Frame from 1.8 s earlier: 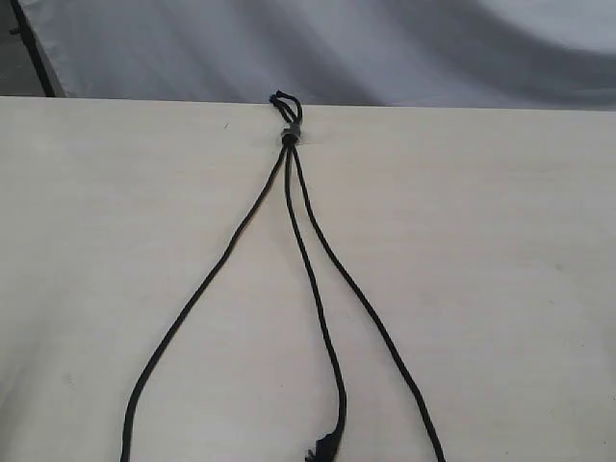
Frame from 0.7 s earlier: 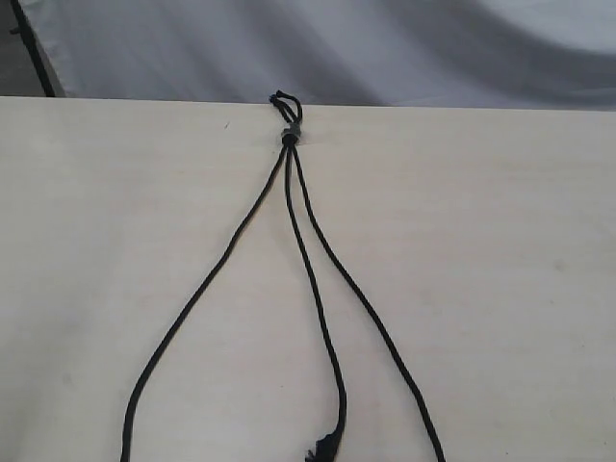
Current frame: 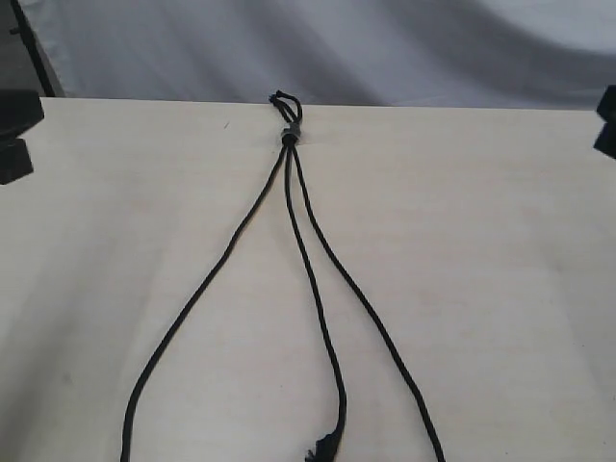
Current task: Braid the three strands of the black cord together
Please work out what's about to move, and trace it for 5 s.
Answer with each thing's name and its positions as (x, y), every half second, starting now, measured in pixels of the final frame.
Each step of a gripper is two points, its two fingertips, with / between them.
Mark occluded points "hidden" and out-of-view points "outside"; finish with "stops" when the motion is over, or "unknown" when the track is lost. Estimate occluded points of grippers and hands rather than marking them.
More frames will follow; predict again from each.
black three-strand cord: (296, 277) (296, 277) (296, 277) (296, 277) (296, 277) (296, 277) (296, 277) (300, 277) (317, 253) (325, 249) (326, 259)
robot's left gripper: (35, 101)/(36, 101) (136, 162)/(136, 162) (110, 234)/(110, 234) (145, 236)/(145, 236) (146, 235)/(146, 235) (146, 235)/(146, 235) (146, 235)/(146, 235) (146, 235)/(146, 235) (163, 210)/(163, 210) stops
robot's right gripper: (607, 101)/(607, 101) (531, 146)/(531, 146) (528, 139)/(528, 139) (449, 184)/(449, 184) (498, 130)/(498, 130) (522, 137)/(522, 137) (331, 287)/(366, 276) (319, 326)/(332, 321) (436, 178)/(438, 177) (480, 241)/(481, 240) (471, 270)/(499, 263)

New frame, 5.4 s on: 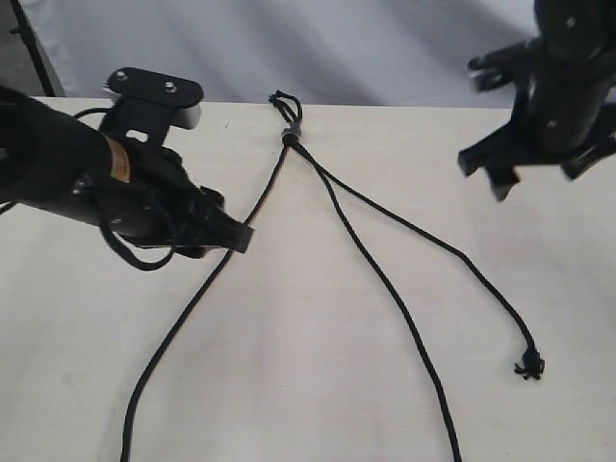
black three-strand cord: (328, 262) (328, 262) (322, 262) (293, 262) (264, 246) (258, 253) (258, 266) (259, 278) (260, 286) stops
robot's left gripper: (193, 224)/(236, 241) (365, 271)/(412, 293) (377, 299)/(419, 318) (365, 299)/(367, 300) (210, 197)/(212, 199) (142, 283)/(144, 285) (282, 320)/(284, 322) (178, 283)/(181, 284) (162, 268)/(209, 298) (95, 177)/(96, 177) (77, 169)/(78, 169)
robot's right gripper: (505, 190)/(572, 168) (606, 92)/outside (606, 93)/outside (599, 96)/outside (579, 109)/outside (572, 105)/outside (566, 108)/outside (562, 109)/outside (510, 124)/(588, 107) (302, 284)/(359, 247) (248, 398)/(298, 346)

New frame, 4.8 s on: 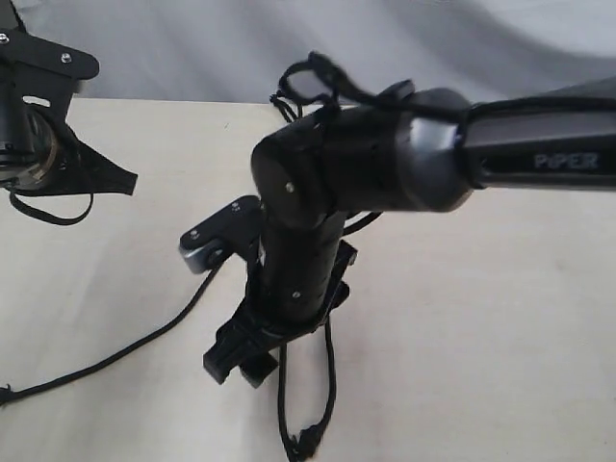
black three-strand cord: (260, 286) (260, 286) (264, 286) (271, 271) (277, 273) (273, 287) (275, 283) (276, 279) (277, 275) stops
robot's left gripper: (65, 172)/(66, 172) (81, 169)/(81, 169) (83, 168)/(84, 168) (85, 168)/(86, 168) (86, 168)/(86, 168) (87, 170)/(87, 170) (87, 172)/(87, 173) (104, 173)/(104, 173) (186, 226)/(186, 226) (298, 352)/(301, 356) (311, 359)/(315, 363)
robot's right gripper: (252, 375)/(304, 326) (252, 405)/(300, 353) (259, 363)/(262, 361) (297, 221)/(298, 219) (380, 277)/(382, 274) (343, 361)/(345, 359) (304, 215)/(306, 212) (448, 212)/(451, 211) (415, 229)/(492, 200) (451, 200)/(530, 158) (451, 201)/(531, 160)

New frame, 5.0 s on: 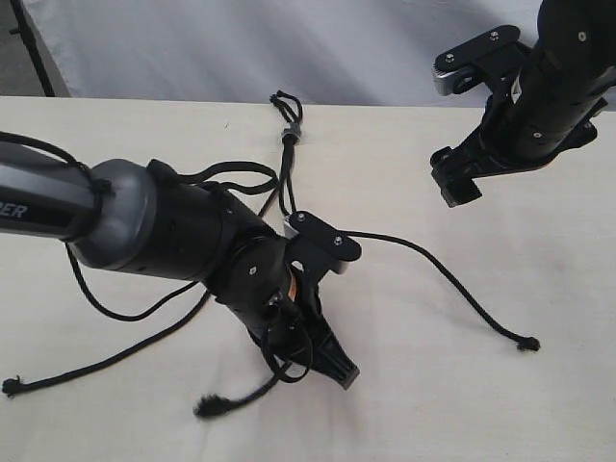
black three-strand cord: (274, 273) (260, 264) (250, 268) (304, 279) (304, 279) (304, 279) (300, 277) (294, 273) (288, 270) stops
robot's left gripper: (311, 359)/(315, 363) (207, 265)/(209, 267) (159, 302)/(160, 303) (301, 422)/(301, 423) (177, 281)/(177, 282) (246, 322)/(248, 324) (275, 369)/(297, 389) (188, 278)/(190, 279) (157, 288)/(174, 298) (138, 228)/(167, 239) (118, 207)/(119, 207)
robot's right gripper: (451, 201)/(531, 160) (452, 201)/(532, 160) (453, 202)/(533, 161) (451, 200)/(531, 159) (451, 200)/(531, 159) (450, 198)/(529, 157) (448, 196)/(528, 155) (450, 198)/(529, 157) (424, 208)/(503, 174) (306, 316)/(374, 254) (279, 395)/(318, 346)

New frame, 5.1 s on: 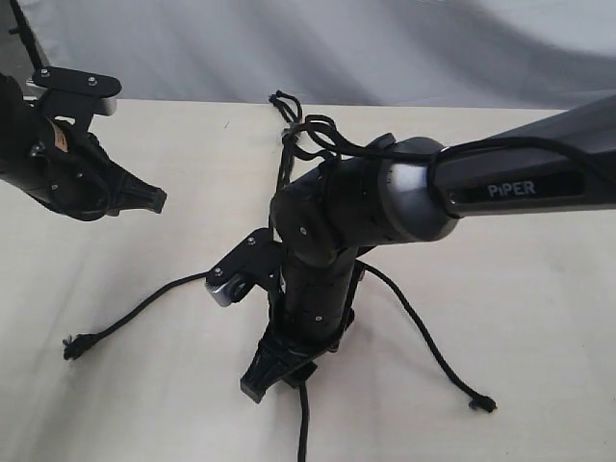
black three-strand cord: (287, 269) (292, 269) (294, 265) (291, 269) (266, 264) (298, 271) (298, 273) (297, 274) (291, 274) (281, 272) (295, 285)
robot's left gripper: (118, 207)/(119, 207) (119, 207)/(119, 207) (119, 207)/(119, 207) (119, 207)/(119, 207) (119, 207)/(119, 207) (120, 207)/(120, 208) (204, 239)/(205, 239) (323, 357)/(362, 393) (318, 357)/(319, 359) (194, 286)/(196, 287) (292, 406)/(293, 408)
robot's right gripper: (285, 388)/(315, 352) (313, 334)/(314, 332) (376, 264)/(377, 262) (334, 324)/(335, 322) (279, 256)/(280, 254) (412, 261)/(413, 260) (403, 282)/(459, 224) (578, 157)/outside (556, 154)/outside (548, 157)/outside (541, 150)/outside

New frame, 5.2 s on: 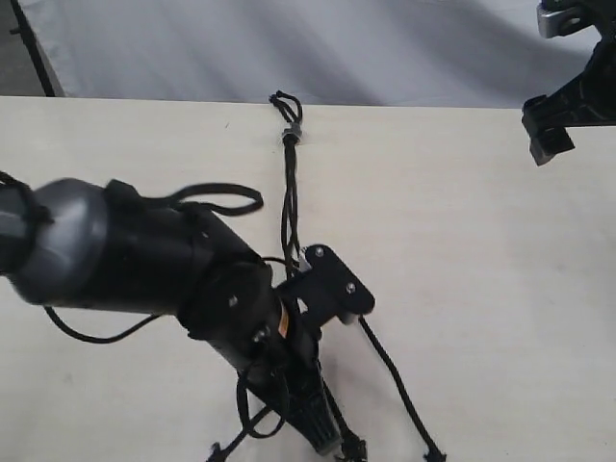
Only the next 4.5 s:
black three-strand cord: (302, 291) (297, 289) (293, 287) (293, 289) (293, 289) (292, 286) (292, 280) (291, 287) (275, 283) (284, 285)
robot's left gripper: (310, 394)/(311, 396) (212, 289)/(214, 290) (184, 306)/(209, 324) (176, 249)/(182, 252) (137, 181)/(138, 181) stops
robot's right gripper: (540, 159)/outside (540, 162)/outside (535, 163)/outside (417, 196)/(493, 171) (270, 392)/(336, 317) (293, 429)/(339, 368) (357, 271)/(358, 267) (372, 312)/(373, 309) (283, 354)/(285, 351) (361, 289)/(363, 287)

